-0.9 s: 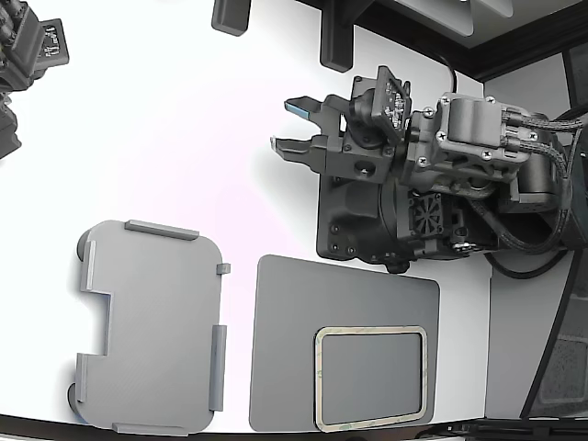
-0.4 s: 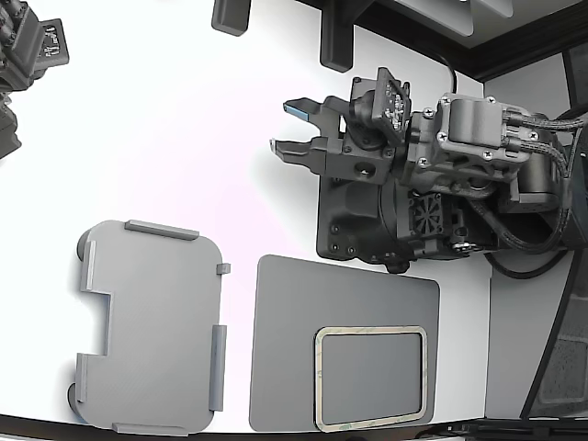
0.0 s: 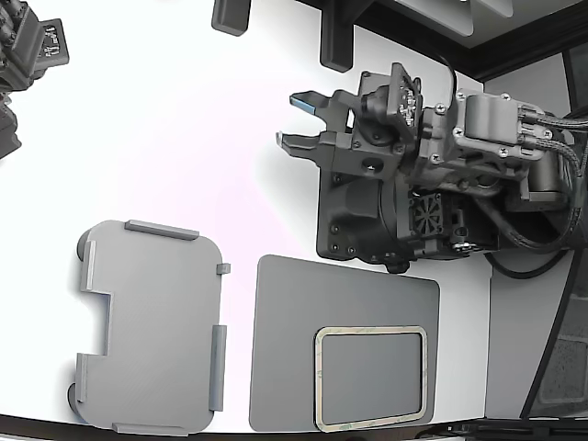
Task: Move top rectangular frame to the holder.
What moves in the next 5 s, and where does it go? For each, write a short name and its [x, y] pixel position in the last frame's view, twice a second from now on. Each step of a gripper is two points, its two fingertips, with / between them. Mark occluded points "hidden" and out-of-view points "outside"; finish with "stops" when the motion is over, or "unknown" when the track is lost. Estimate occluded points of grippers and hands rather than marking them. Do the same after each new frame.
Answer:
beige rectangular frame: [372, 378] [372, 378] [372, 378] [372, 378] [372, 378] [372, 378] [372, 378] [372, 378] [346, 378] [301, 378] [257, 378]
black robot gripper: [290, 98]/[277, 138] [291, 95]/[280, 141] [296, 209]/[291, 256] [342, 283]/[339, 323] [361, 314]/[359, 348] [360, 317]/[358, 347] [357, 319]/[355, 345] [355, 324]/[354, 338] [339, 324]/[338, 332] [313, 319]/[312, 327] [286, 314]/[285, 322]

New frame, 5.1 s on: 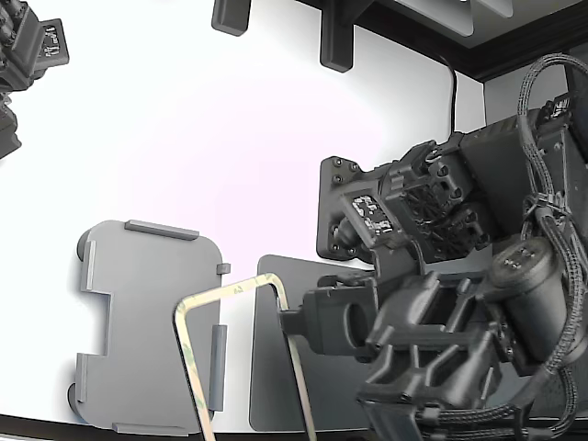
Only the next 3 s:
beige rectangular frame: [248, 379] [205, 357] [162, 335] [155, 329] stops
black robot gripper: [281, 313]/[280, 322] [247, 298]/[246, 307] [214, 283]/[212, 292] [208, 280]/[206, 289] [210, 280]/[208, 289] [208, 271]/[204, 289] [220, 175]/[212, 180]

